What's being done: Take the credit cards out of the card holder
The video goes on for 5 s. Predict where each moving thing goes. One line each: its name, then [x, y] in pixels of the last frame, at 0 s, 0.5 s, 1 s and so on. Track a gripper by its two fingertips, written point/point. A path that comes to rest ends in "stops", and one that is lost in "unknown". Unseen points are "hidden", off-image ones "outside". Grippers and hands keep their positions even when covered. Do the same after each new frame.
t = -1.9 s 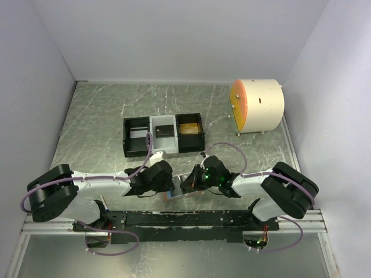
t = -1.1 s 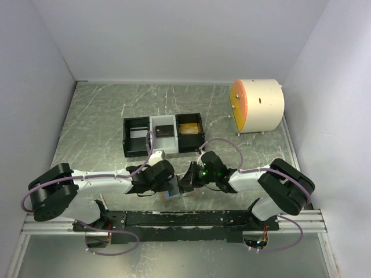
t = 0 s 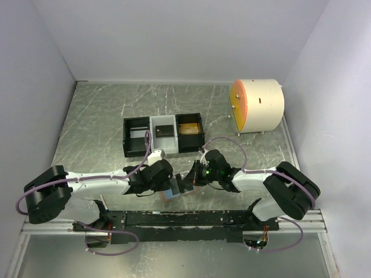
black credit card: [183, 182] [183, 183] [183, 183] [183, 183] [183, 182] [183, 181] [183, 176] [183, 166] [181, 160] [178, 155] [167, 136]
robot's left gripper: [167, 185]/[171, 185] [171, 185]/[174, 185] [172, 185]/[173, 185] [172, 185]/[173, 185] [171, 186]/[172, 186] [171, 186]/[172, 186] [169, 186]/[171, 186] [159, 184]/[173, 182] [146, 166]/[165, 163] [115, 152]/[134, 147] [98, 146]/[118, 140]
robot's right gripper: [182, 182]/[182, 182] [182, 182]/[183, 183] [179, 182]/[181, 182] [178, 183]/[179, 184] [180, 181]/[181, 181] [181, 181]/[182, 181] [183, 177]/[184, 177] [184, 167]/[184, 166] [180, 170]/[180, 170] [180, 164]/[181, 164] [173, 144]/[174, 143]

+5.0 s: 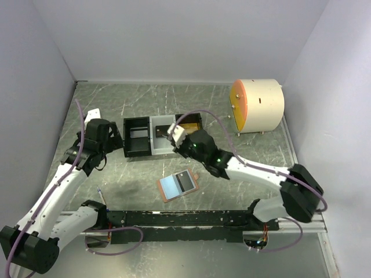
robot's left gripper: [98, 146]/[118, 140] [94, 146]/[115, 139] [95, 147]/[116, 141] [95, 147]/[115, 140] [95, 147]/[115, 141] [96, 147]/[116, 141] [96, 147]/[116, 142] [97, 148]/[117, 142] [98, 148]/[118, 143] [113, 146]/[132, 143] [156, 167]/[169, 167]
robot's right gripper: [172, 143]/[173, 142] [165, 133]/[165, 132] [164, 130]/[165, 130] [163, 128]/[163, 127] [163, 129]/[164, 125] [165, 131]/[167, 121] [164, 133]/[167, 121] [164, 133]/[168, 121] [163, 136]/[168, 121] [185, 126]/[201, 119] [187, 171]/[194, 171]

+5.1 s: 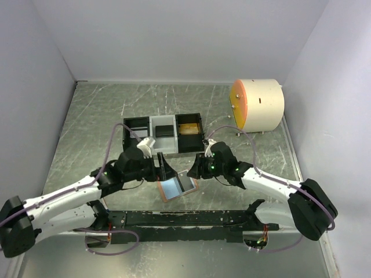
robot's left gripper: [164, 173]/[176, 173] [179, 182]/[190, 180] [176, 183]/[187, 180] [176, 184]/[185, 182] [178, 185]/[182, 183] [179, 184]/[179, 184] [178, 183]/[178, 183] [179, 183]/[179, 183] [178, 184]/[178, 184] [176, 184]/[177, 184] [176, 186]/[178, 185]
robot's right gripper: [187, 174]/[193, 174] [190, 178]/[194, 178] [188, 178]/[190, 178] [190, 179]/[192, 179] [188, 178]/[190, 179] [188, 178]/[190, 178] [189, 178]/[191, 178] [188, 179]/[191, 179] [185, 180]/[188, 180] [187, 178]/[191, 177] [183, 178]/[187, 177]

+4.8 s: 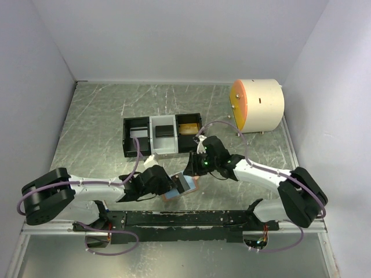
black credit card: [180, 183] [180, 183] [181, 183] [179, 183] [177, 183] [178, 183] [178, 183] [178, 182] [175, 181] [172, 178] [170, 173]
robot's left gripper: [175, 186]/[177, 185] [173, 187]/[178, 185] [179, 186]/[183, 183] [179, 184]/[179, 184] [175, 185]/[175, 185] [177, 184]/[177, 184] [176, 186]/[178, 185] [178, 186]/[181, 185] [178, 184]/[178, 184] [173, 181]/[173, 181] [171, 176]/[171, 176]
robot's right gripper: [184, 173]/[188, 173] [184, 180]/[188, 179] [184, 180]/[187, 180] [184, 180]/[188, 180] [184, 181]/[187, 181] [182, 180]/[185, 179] [182, 183]/[185, 183] [181, 183]/[184, 183] [182, 182]/[186, 181] [182, 172]/[188, 171] [186, 166]/[189, 163]

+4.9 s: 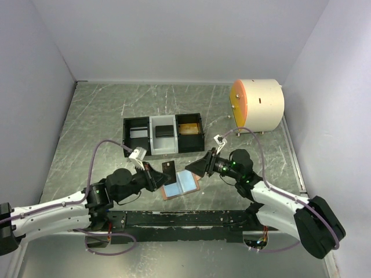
black credit card: [169, 173] [178, 175] [180, 173] [181, 173] [181, 174] [181, 174] [184, 161] [182, 149] [165, 136] hidden hidden
robot's left gripper: [171, 176]/[171, 176] [179, 179]/[179, 179] [182, 177]/[182, 177] [183, 177]/[183, 177] [182, 178]/[182, 178] [183, 179]/[183, 180] [167, 168]/[178, 173] [128, 152]/[146, 148] [98, 146]/[118, 141] stops
robot's right gripper: [186, 167]/[190, 164] [184, 168]/[184, 164] [184, 173]/[183, 170] [183, 175]/[182, 174] [182, 175]/[181, 174] [181, 173]/[180, 172] [183, 157]/[183, 157] [180, 149]/[180, 149] [163, 137]/[164, 136] [160, 130]/[161, 130] [162, 129]/[162, 128]

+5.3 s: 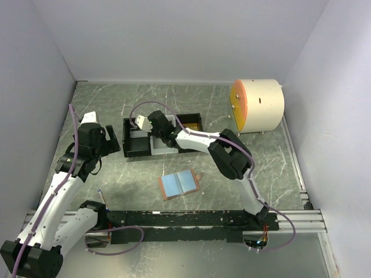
robot's right gripper: [163, 125]/[163, 124] [162, 126]/[163, 122] [161, 132]/[163, 124] [159, 132]/[162, 123] [171, 134]/[180, 130] [168, 183]/[180, 177] [163, 184]/[176, 177] [166, 182]/[175, 178] [167, 180]/[173, 178] [160, 185]/[172, 178] [161, 184]/[168, 179]

